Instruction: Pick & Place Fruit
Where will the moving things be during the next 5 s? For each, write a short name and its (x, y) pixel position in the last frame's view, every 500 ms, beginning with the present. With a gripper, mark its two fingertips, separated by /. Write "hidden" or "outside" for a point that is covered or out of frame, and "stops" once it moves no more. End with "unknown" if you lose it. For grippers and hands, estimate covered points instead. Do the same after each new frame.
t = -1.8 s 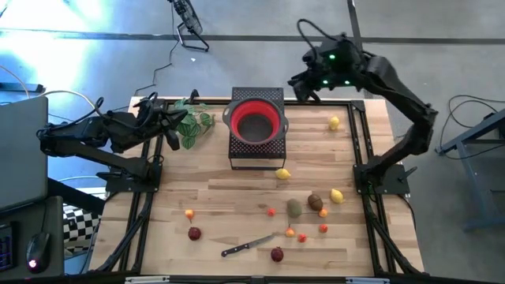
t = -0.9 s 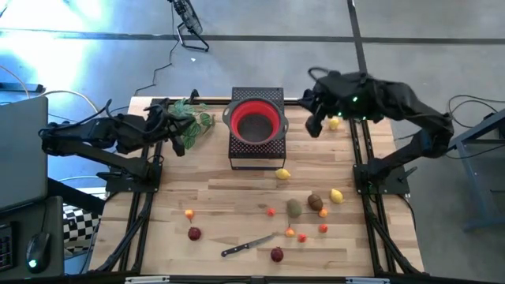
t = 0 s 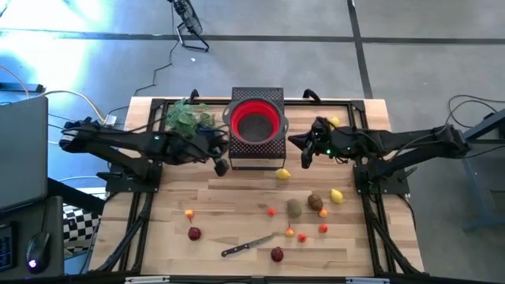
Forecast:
red and gray colander: (256, 121) (256, 121) (256, 121) (256, 121) (257, 113) (263, 110) stops
robot's left gripper: (234, 143)/(234, 143) (250, 156)/(250, 156) (258, 161)/(258, 161) (256, 149)/(256, 149) (260, 136)/(260, 136) (263, 141)/(263, 141) (263, 134)/(263, 135) (268, 141)/(268, 141) (275, 145)/(275, 145) (284, 147)/(284, 147) (280, 137)/(280, 137)

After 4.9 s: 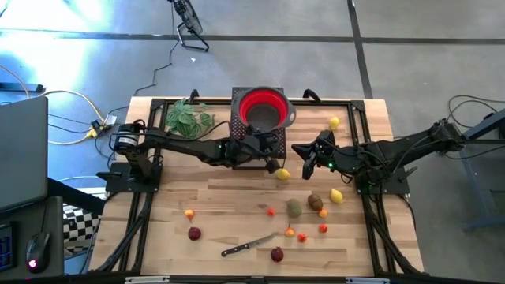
robot's left gripper: (281, 140)/(281, 140) (271, 127)/(271, 127) (265, 124)/(265, 124) (266, 126)/(266, 126) (271, 141)/(271, 141) (256, 144)/(256, 144) (238, 148)/(239, 148) (225, 156)/(225, 156) (224, 174)/(224, 174) (231, 178)/(231, 178) (253, 191)/(253, 192)
robot's right gripper: (291, 146)/(291, 146) (291, 146)/(291, 146) (292, 146)/(292, 146) (292, 147)/(292, 147) (292, 147)/(292, 147) (291, 150)/(291, 150) (291, 152)/(291, 151) (291, 152)/(291, 152) (291, 152)/(291, 152) (289, 153)/(289, 153) (293, 181)/(293, 181)

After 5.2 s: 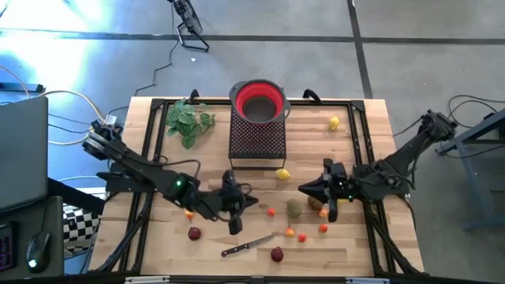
robot's left gripper: (259, 201)/(259, 201) (263, 210)/(263, 210) (261, 215)/(261, 215) (262, 213)/(262, 213) (261, 220)/(261, 220) (259, 220)/(259, 220) (259, 228)/(259, 228) (240, 242)/(240, 242) (240, 240)/(240, 240) (236, 236)/(239, 246) (239, 237)/(243, 252)

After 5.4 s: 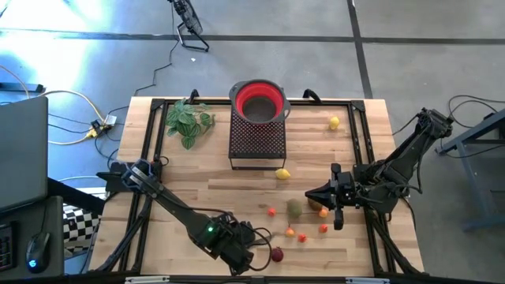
robot's left gripper: (239, 237)/(244, 252) (242, 242)/(247, 257) (246, 237)/(251, 252) (261, 221)/(266, 234) (271, 206)/(276, 219) (274, 207)/(279, 220) (271, 204)/(277, 216) stops

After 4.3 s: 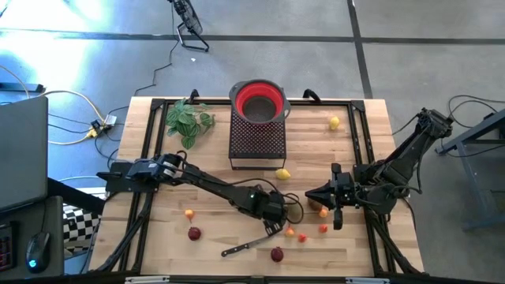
robot's left gripper: (269, 206)/(274, 217) (269, 206)/(274, 218) (268, 207)/(274, 219) (268, 207)/(274, 219) (269, 207)/(274, 218) (268, 207)/(274, 218) (268, 207)/(274, 218) (269, 208)/(274, 217) (270, 210)/(273, 215) (272, 209)/(274, 214) (279, 191)/(282, 197)
robot's right gripper: (306, 194)/(306, 194) (306, 194)/(306, 194) (306, 194)/(306, 194) (306, 194)/(306, 194) (306, 194)/(306, 194) (306, 194)/(306, 194) (306, 194)/(306, 194) (306, 192)/(306, 192) (306, 193)/(306, 193) (306, 193)/(306, 193) (311, 209)/(311, 209)

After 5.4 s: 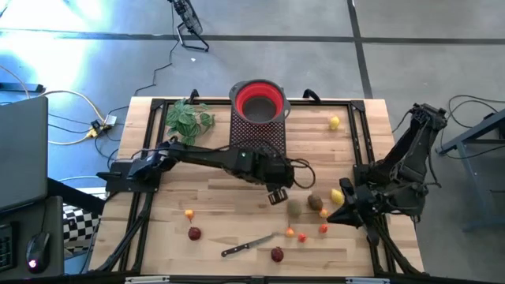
robot's left gripper: (276, 172)/(279, 179) (274, 137)/(278, 143) (265, 105)/(269, 110) (256, 93)/(261, 97) (257, 101)/(261, 104) (257, 100)/(261, 104) (257, 101)/(264, 107) (259, 102)/(263, 105) (260, 103)/(261, 104) (264, 106)/(265, 107) (274, 109)/(275, 110)
robot's right gripper: (327, 221)/(327, 221) (326, 215)/(326, 215) (323, 196)/(323, 196) (324, 173)/(324, 173) stops

